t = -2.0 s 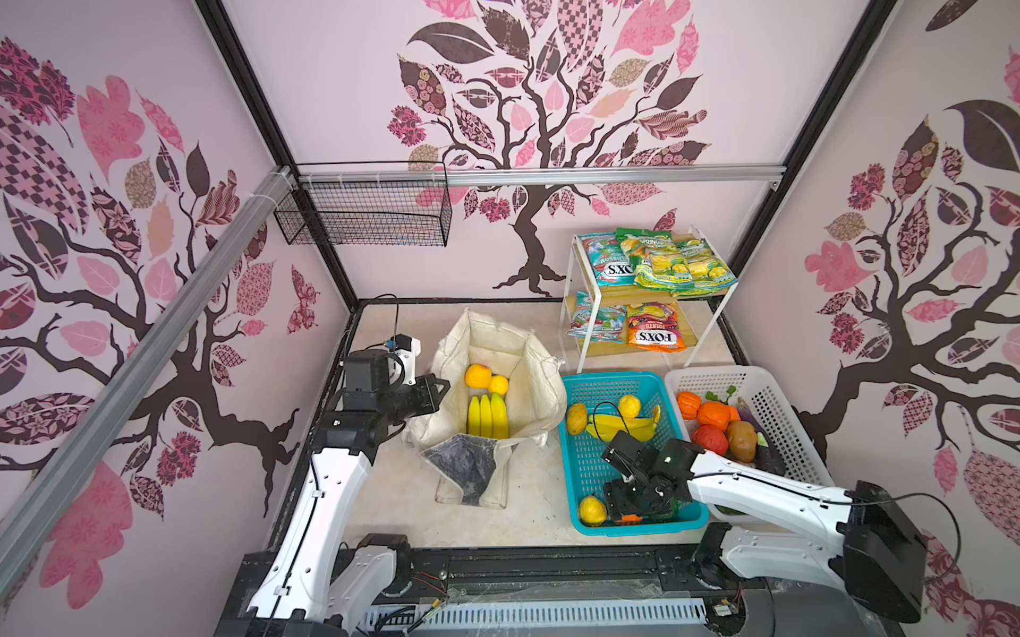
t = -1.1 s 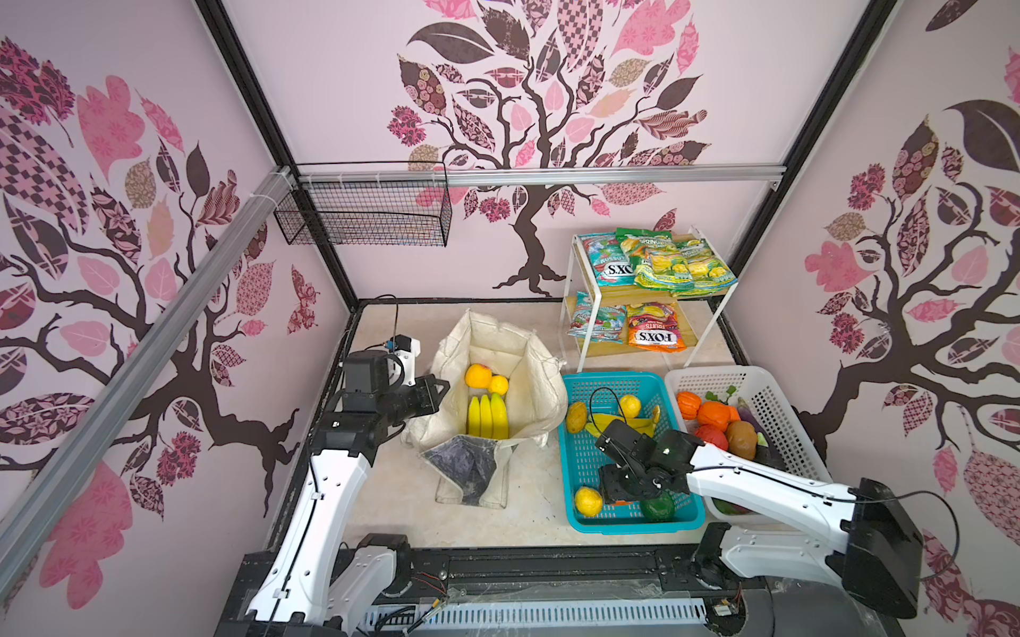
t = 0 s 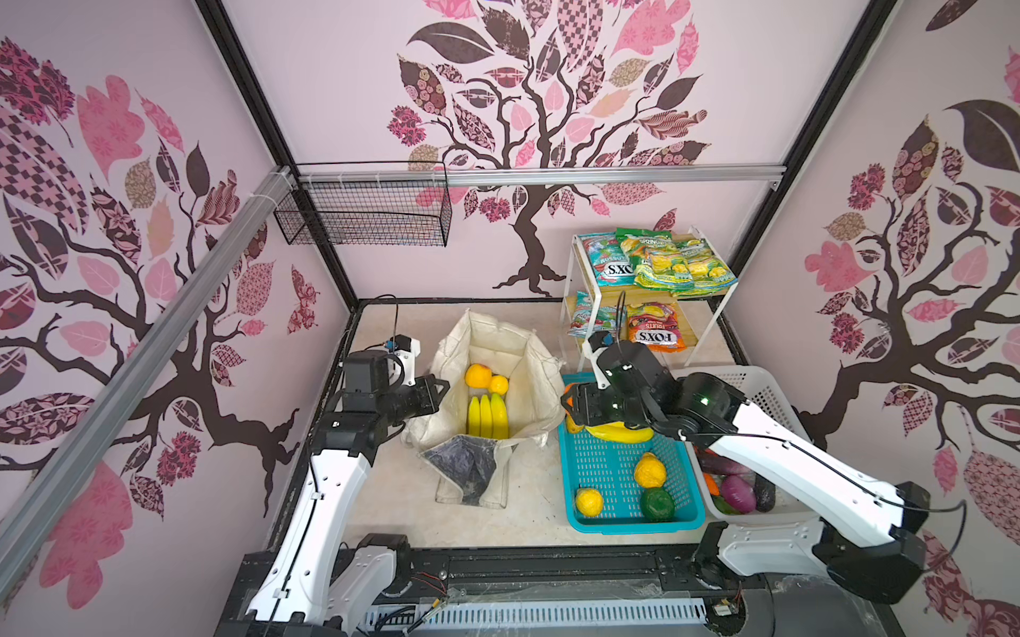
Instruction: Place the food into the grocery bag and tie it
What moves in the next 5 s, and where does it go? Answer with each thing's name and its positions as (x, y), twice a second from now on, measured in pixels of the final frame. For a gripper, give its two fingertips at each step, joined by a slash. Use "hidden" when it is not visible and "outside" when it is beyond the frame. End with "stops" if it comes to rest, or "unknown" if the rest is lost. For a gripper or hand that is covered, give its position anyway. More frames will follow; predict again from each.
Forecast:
orange fruit: (574, 400) (534, 382) (499, 408) (495, 414) (491, 419) (486, 422) (479, 423) stops
robot's right gripper: (562, 400)/(588, 396) (520, 385)/(545, 380) (487, 412)/(511, 405) (481, 422)/(504, 416) (479, 425)/(502, 419) (478, 437)/(503, 430) (473, 439)/(509, 429) (484, 386)/(521, 376) (554, 375)/(590, 370) (553, 396)/(584, 395) (543, 395)/(557, 397)

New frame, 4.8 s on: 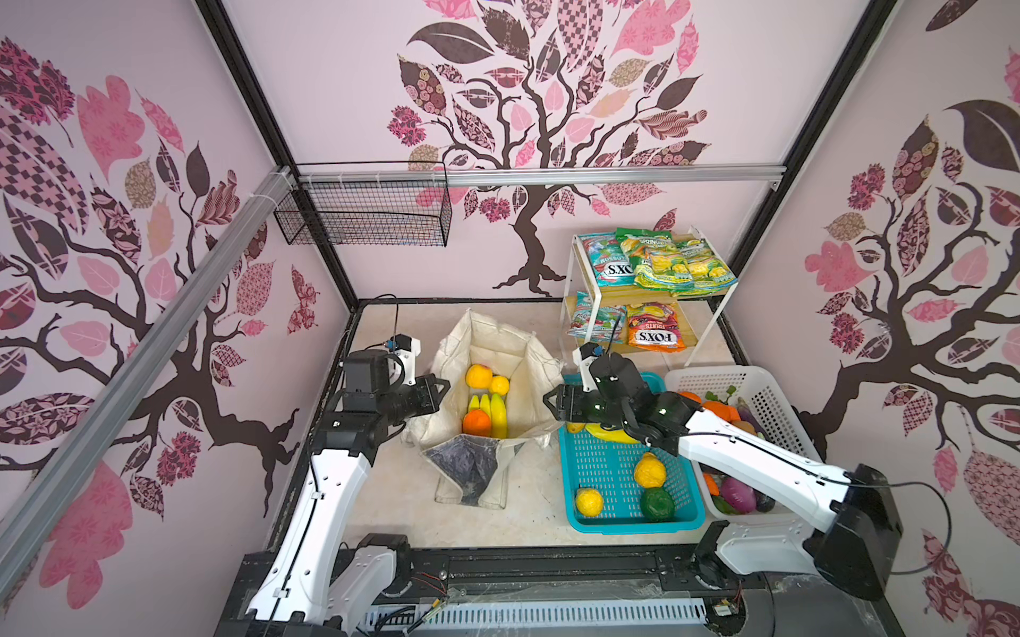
orange fruit: (477, 424) (478, 424) (461, 404) (473, 425) stops
robot's left gripper: (447, 385)/(448, 385) (440, 385)/(441, 384) (393, 366)/(396, 365) (431, 381)/(433, 381) (424, 377)/(426, 377) (431, 380)/(432, 380) stops
robot's right gripper: (544, 398)/(567, 399) (545, 388)/(546, 388) (559, 372)/(560, 372) (552, 389)/(553, 389) (551, 384)/(551, 384) (531, 384)/(566, 374) (568, 315)/(606, 310) (655, 266)/(687, 278) (662, 268)/(690, 277) (667, 266)/(695, 276) (672, 266)/(694, 276)

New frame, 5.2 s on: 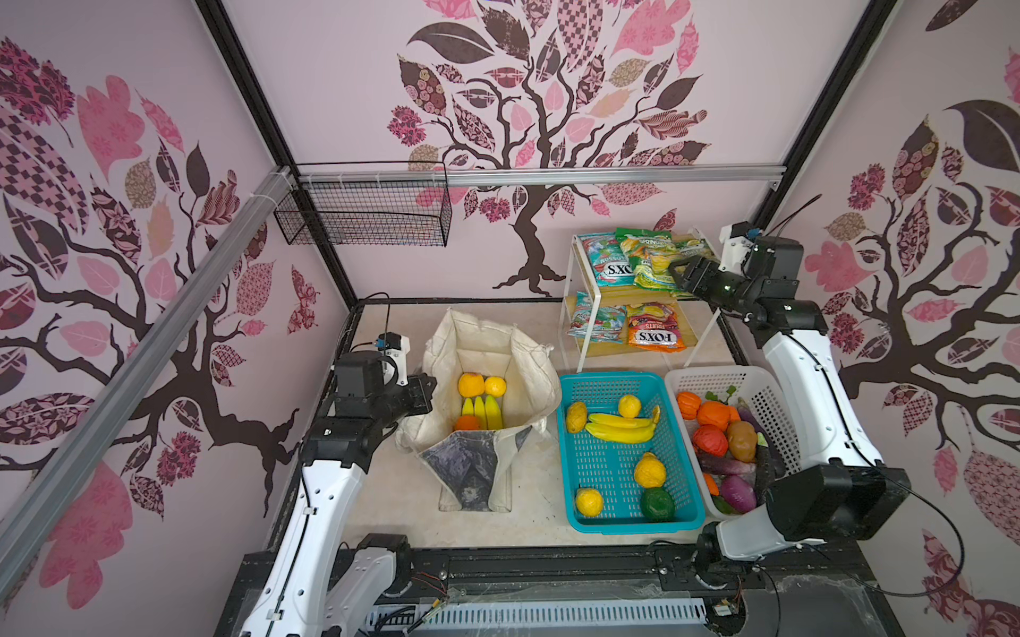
green and yellow candy packet: (653, 258) (653, 258) (655, 258) (664, 251) (673, 244) (681, 237) (642, 261) (601, 296) (548, 331) (486, 384) (476, 387)
robot's right gripper: (669, 266)/(689, 276) (672, 269)/(682, 276) (674, 271)/(676, 273) (678, 256)/(679, 256) (688, 227)/(688, 228) (694, 218)/(694, 218) (664, 241)/(664, 241) (613, 278)/(613, 278) (550, 320)/(550, 320) (489, 367)/(490, 367) (468, 373)/(469, 373)

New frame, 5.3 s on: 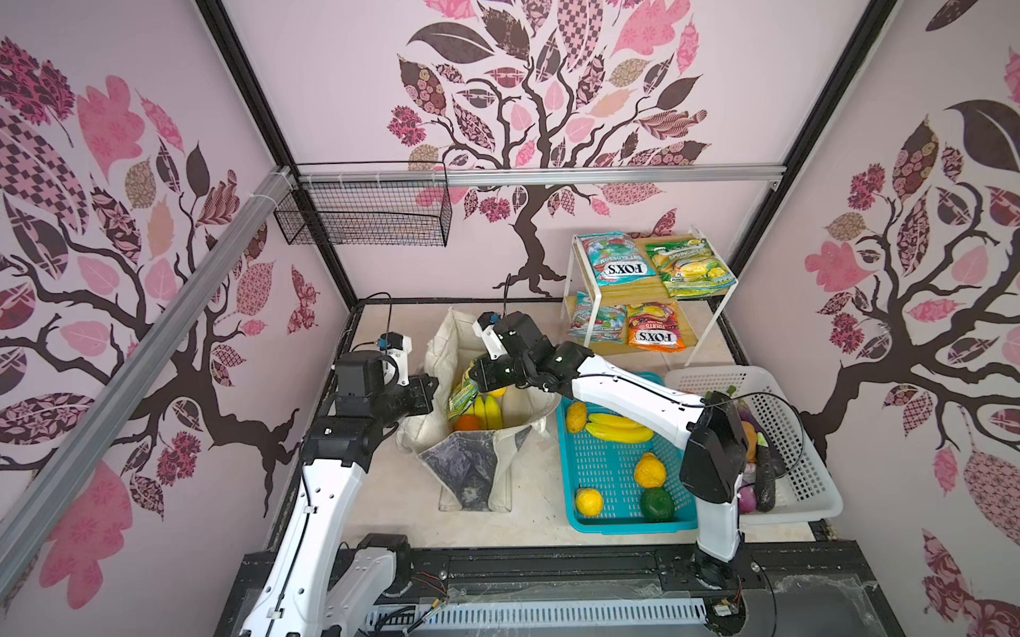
green and yellow candy packet: (470, 389) (483, 400) (495, 400) (503, 400) stops
robot's right gripper: (470, 373)/(471, 373) (492, 382)/(493, 382) (489, 385)/(510, 377) (498, 366)/(536, 357) (583, 333)/(616, 335) (639, 274)/(673, 286) (646, 270)/(673, 288) (639, 264)/(655, 282) (636, 268)/(642, 277) (635, 268)/(639, 275) (630, 269)/(630, 269)

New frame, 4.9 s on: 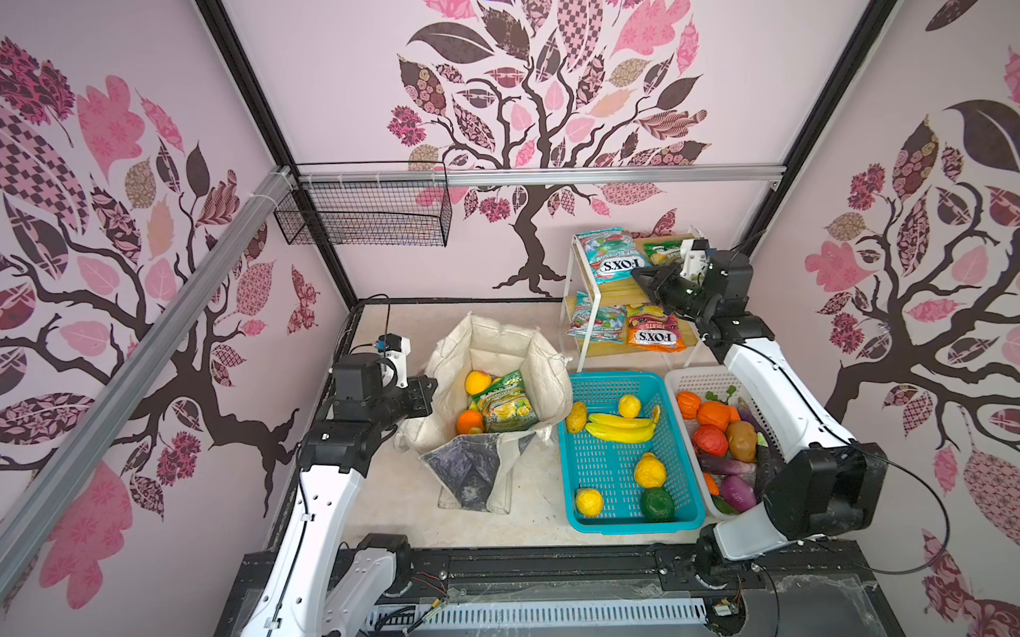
teal Fox's candy packet: (612, 255) (615, 245) (618, 245) (621, 252) (594, 266) (523, 331) (476, 393) (467, 406) (480, 418) stops
robot's right gripper: (631, 271)/(631, 272) (636, 235)/(636, 236) (638, 229)/(638, 229) (642, 225)/(642, 225) (606, 236)/(606, 236) (520, 307)/(520, 307) (475, 374)/(476, 373) (469, 395)/(470, 395) (477, 407)/(487, 407) (500, 392)/(536, 389) (556, 369)/(596, 373)

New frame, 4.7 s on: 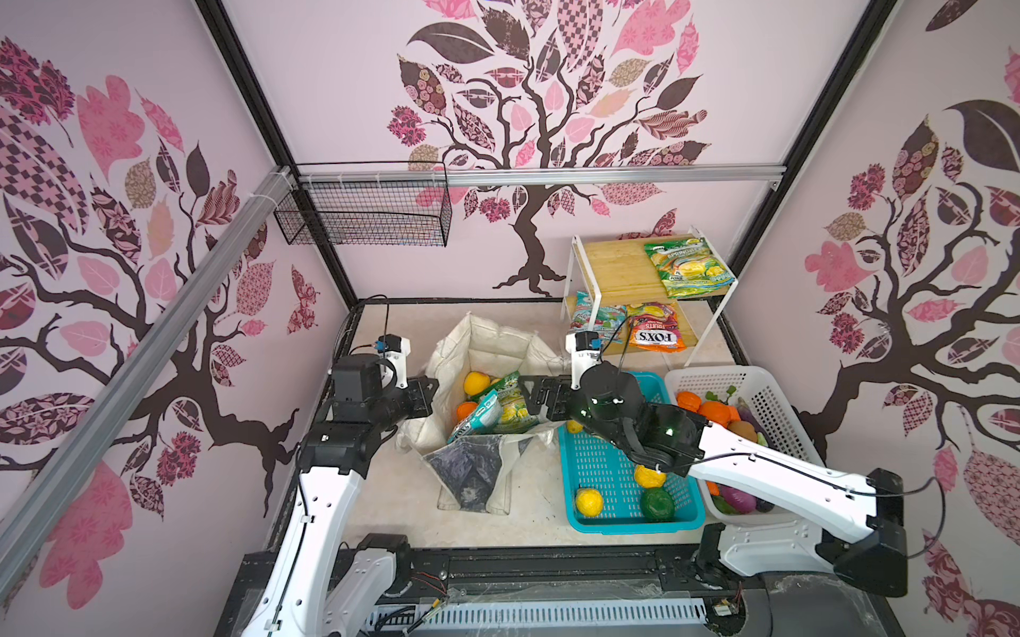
green and yellow candy packet: (690, 268) (690, 268) (690, 268) (690, 268) (690, 268) (689, 267) (688, 265) (683, 262) (673, 262) (656, 262) (635, 264)
robot's right gripper: (519, 380)/(557, 379) (596, 347)/(634, 357) (681, 278)/(725, 296) (697, 272)/(727, 295) (705, 275)/(725, 294) (711, 277)/(723, 291) (711, 275)/(719, 285) (706, 270)/(713, 281) (700, 275)/(701, 277) (662, 281)/(665, 286) (679, 267)/(689, 281)

